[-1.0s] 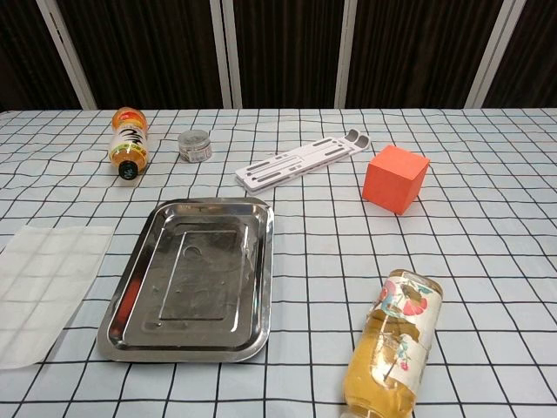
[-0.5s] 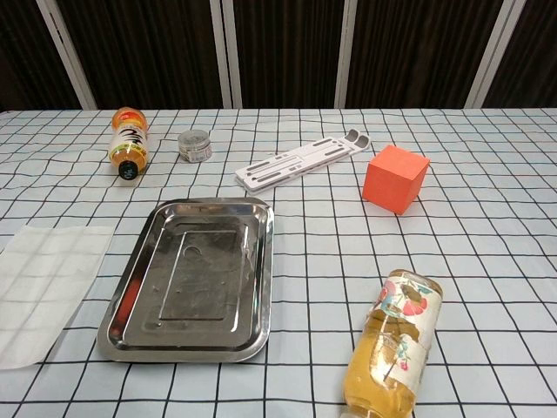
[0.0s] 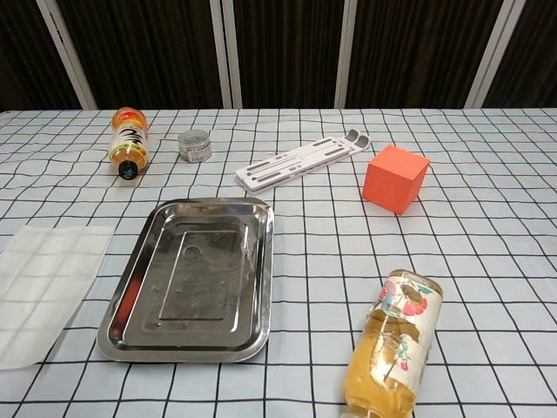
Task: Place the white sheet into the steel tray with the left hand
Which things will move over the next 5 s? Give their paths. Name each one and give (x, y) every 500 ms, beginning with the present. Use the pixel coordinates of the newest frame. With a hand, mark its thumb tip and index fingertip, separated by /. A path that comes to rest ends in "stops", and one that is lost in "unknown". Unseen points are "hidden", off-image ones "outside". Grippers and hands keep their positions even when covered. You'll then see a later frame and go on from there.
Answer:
white sheet: (37, 290) (40, 288) (47, 283) (49, 277) (65, 234) (112, 185) (120, 232) (158, 196) (208, 177) (205, 228) (196, 268)
left robot hand: outside outside (10, 264)/(28, 251) (14, 254)/(27, 245) (9, 203)/(11, 196) (64, 123)/(58, 116) (120, 174)/(114, 168) (142, 113)/(136, 107) (157, 99)/(150, 93) (134, 210)/(129, 204) (100, 307)/(139, 249)

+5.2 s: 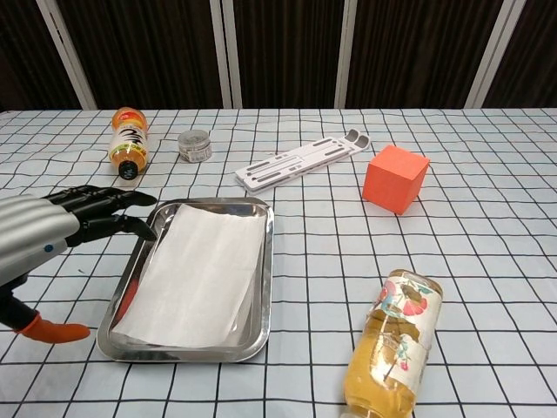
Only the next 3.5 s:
left robot hand: (90, 332)/(157, 239) (85, 320)/(160, 237) (110, 315)/(184, 276) (122, 332)/(194, 298) (126, 339)/(195, 302) (132, 346)/(197, 304) (138, 350)/(201, 305) (146, 344)/(209, 290)

